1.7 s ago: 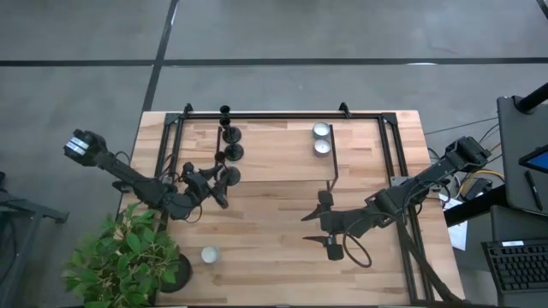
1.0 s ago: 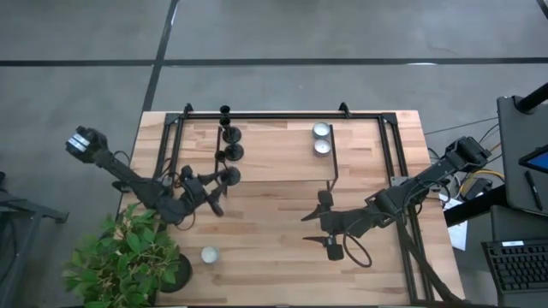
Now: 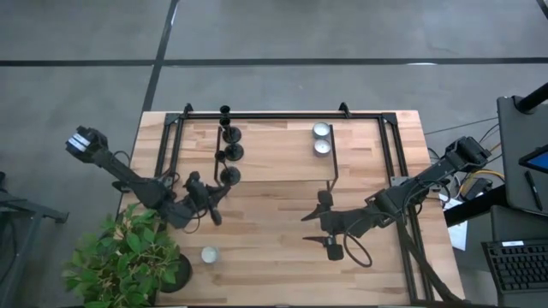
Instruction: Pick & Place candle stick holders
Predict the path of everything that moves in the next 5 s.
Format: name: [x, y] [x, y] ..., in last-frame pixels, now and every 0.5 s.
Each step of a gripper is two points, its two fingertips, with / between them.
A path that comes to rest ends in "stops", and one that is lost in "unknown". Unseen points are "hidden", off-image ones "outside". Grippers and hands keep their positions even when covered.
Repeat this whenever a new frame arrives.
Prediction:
white tealight candle: [210, 255] [210, 255] [210, 255] [210, 255] [210, 255] [210, 255] [210, 255] [210, 255] [209, 254] [220, 245] [241, 232]
robot's left gripper: [230, 187]/[230, 187] [230, 184]/[230, 184] [234, 194]/[234, 194] [223, 230]/[223, 232] [210, 250]/[211, 254] [207, 246]/[208, 251] [208, 245]/[209, 250] [209, 246]/[210, 251] [209, 247]/[209, 248] [218, 241]/[218, 241] [237, 225]/[237, 225]
robot's right gripper: [303, 237]/[301, 221] [302, 238]/[301, 221] [303, 237]/[301, 221] [303, 237]/[301, 221] [302, 237]/[301, 221] [302, 237]/[301, 221] [302, 237]/[301, 221] [302, 237]/[301, 221] [302, 237]/[300, 221] [302, 236]/[300, 221] [298, 246]/[294, 231]

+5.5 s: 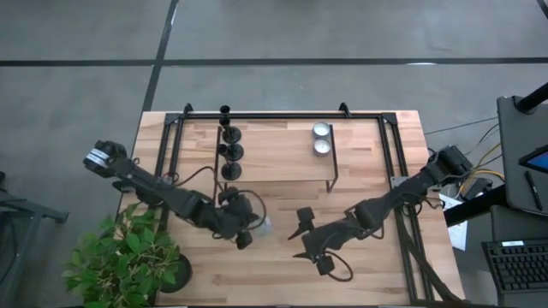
white tealight candle: [262, 226] [271, 200] [274, 214] [276, 227] [279, 235] [281, 237] [283, 240] [286, 237] [288, 233] stops
robot's left gripper: [258, 217]/[258, 217] [266, 189]/[266, 189] [269, 189]/[269, 189] [268, 220]/[268, 220] [282, 227]/[282, 227] [284, 229]/[284, 229] [284, 231]/[284, 231] [281, 235]/[281, 235] [279, 232]/[280, 233] [274, 225]/[276, 235] [258, 227]/[257, 239]
robot's right gripper: [293, 255]/[288, 240] [300, 254]/[295, 239] [301, 254]/[296, 239] [298, 257]/[293, 242] [299, 257]/[294, 245] [293, 258]/[289, 248] [291, 255]/[287, 247] [291, 256]/[288, 249] [296, 247]/[293, 240] [296, 243]/[294, 236] [295, 241]/[293, 233]

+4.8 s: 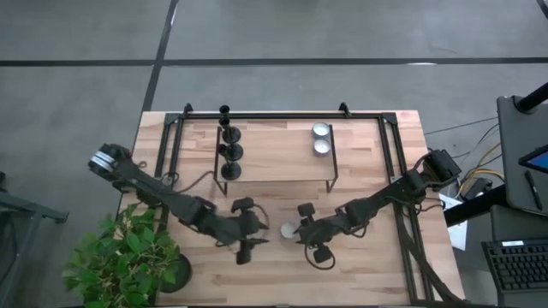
robot's left gripper: [269, 228]/[269, 240] [242, 222]/[239, 234] [228, 214]/[225, 225] [222, 212]/[219, 223] [217, 210]/[213, 221] [210, 203]/[205, 214] stops
robot's right gripper: [295, 241]/[293, 234] [293, 240]/[291, 233] [290, 244]/[288, 238] [289, 241]/[289, 240] [290, 240]/[290, 240] [295, 233]/[295, 233] [300, 205]/[300, 205] [316, 179]/[316, 179] [317, 177]/[317, 177] [320, 176]/[320, 176] [321, 175]/[321, 175]

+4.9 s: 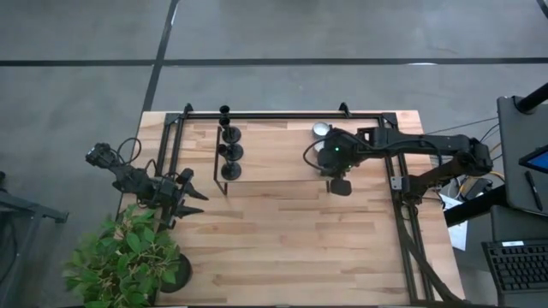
robot's left gripper: [208, 200]/[204, 211] [208, 200]/[204, 211] [208, 200]/[204, 211] [208, 200]/[204, 211] [208, 200]/[204, 211] [207, 185]/[206, 196] stops
robot's right gripper: [321, 175]/[321, 175] [322, 176]/[322, 173] [326, 172]/[325, 166] [341, 181]/[341, 180] [343, 187]/[343, 187] [343, 197]/[343, 197] [340, 188]/[340, 188] stops

